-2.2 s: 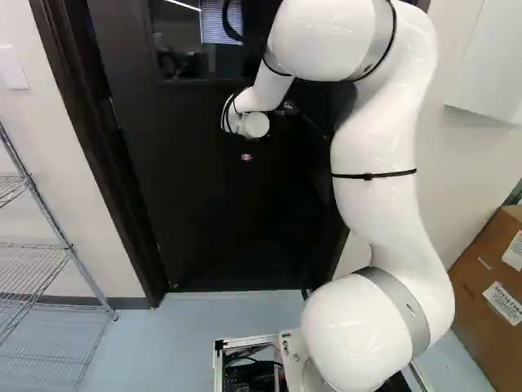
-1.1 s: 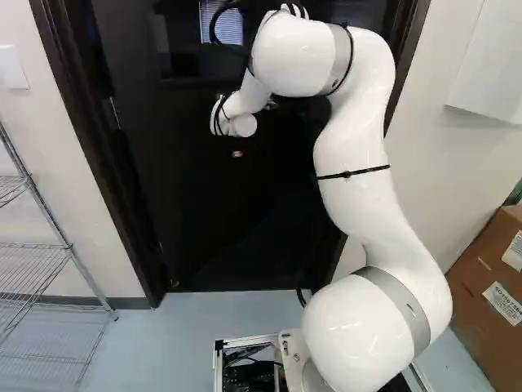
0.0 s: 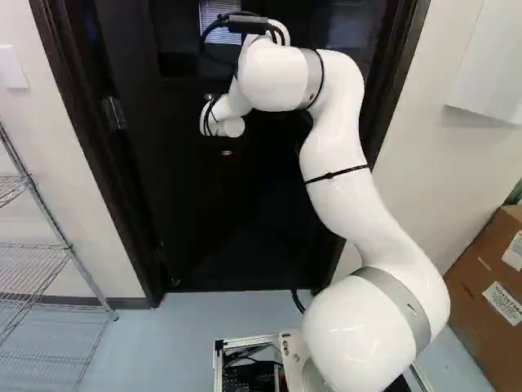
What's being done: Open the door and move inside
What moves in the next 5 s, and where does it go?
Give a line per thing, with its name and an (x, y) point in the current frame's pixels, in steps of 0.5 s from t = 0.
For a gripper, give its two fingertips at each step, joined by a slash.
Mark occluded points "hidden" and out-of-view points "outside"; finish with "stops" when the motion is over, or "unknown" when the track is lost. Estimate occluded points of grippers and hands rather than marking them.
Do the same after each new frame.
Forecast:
robot's right gripper: (203, 126)/(229, 127) (201, 127)/(227, 127) (199, 128)/(226, 128) (195, 129)/(223, 126) (194, 132)/(224, 129) (197, 136)/(228, 132) (202, 140)/(234, 136) (209, 144)/(243, 140) (218, 147)/(252, 143) stops

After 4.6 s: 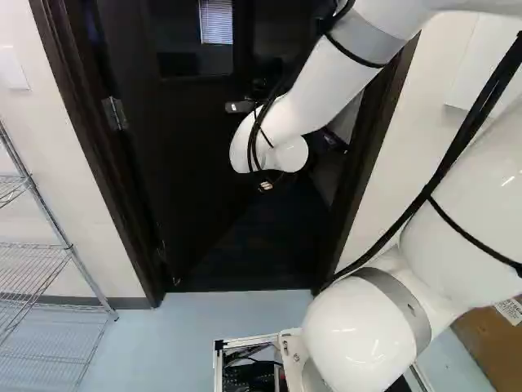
dark door with window: (180, 117) (180, 118) (179, 121) (177, 124) (175, 129) (174, 133) (172, 137) (171, 140) stops

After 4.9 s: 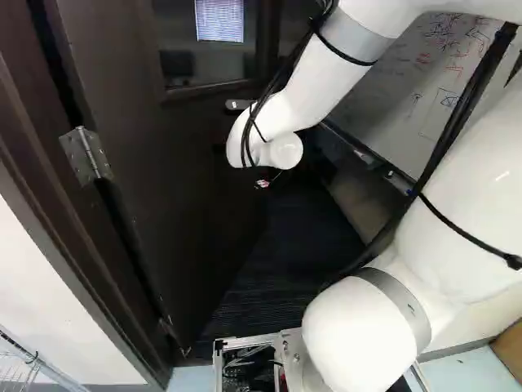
dark door with window: (170, 141) (166, 140) (161, 139) (156, 137) (149, 137) (142, 137) (134, 137) (126, 138) (121, 139) stops
robot's right gripper: (219, 145)/(253, 143) (212, 141)/(246, 141) (202, 138)/(235, 137) (192, 136)/(224, 136) (181, 136)/(214, 135) (171, 135)/(204, 134) (160, 136)/(194, 134) (150, 136)/(184, 134) (149, 136)/(183, 134) (156, 136)/(190, 134) (167, 137)/(200, 135)

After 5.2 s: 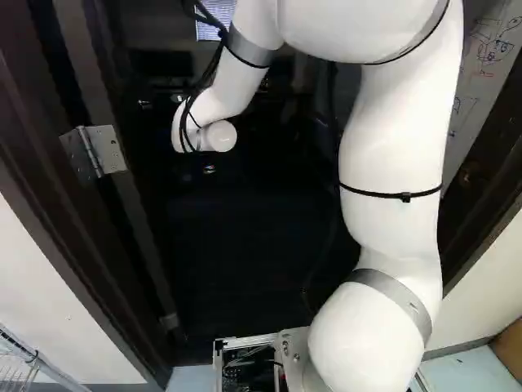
robot's right gripper: (171, 137)/(205, 136) (183, 140)/(217, 138) (195, 142)/(229, 140) (207, 144)/(241, 143) (216, 147)/(250, 142) (223, 148)/(256, 142) (233, 148)/(266, 142) (242, 149)/(275, 143) (245, 154)/(279, 145) stops

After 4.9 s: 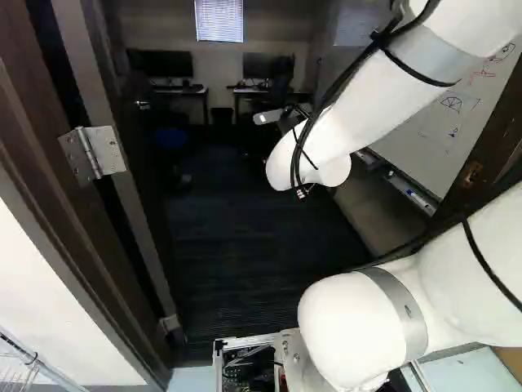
dark door with window: (120, 140) (110, 147) (94, 159) (82, 180) (70, 208) (61, 227) (53, 246) (47, 269) (41, 296) (36, 329) (33, 355)

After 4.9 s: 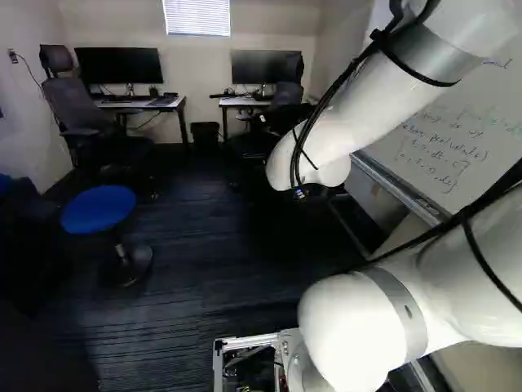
robot's right gripper: (245, 154)/(279, 145) (245, 154)/(279, 145) (245, 154)/(279, 145) (245, 154)/(279, 145) (245, 154)/(279, 145) (245, 154)/(279, 145) (246, 155)/(279, 146) (251, 160)/(285, 153) (262, 171)/(297, 167) (269, 177)/(304, 175) unknown

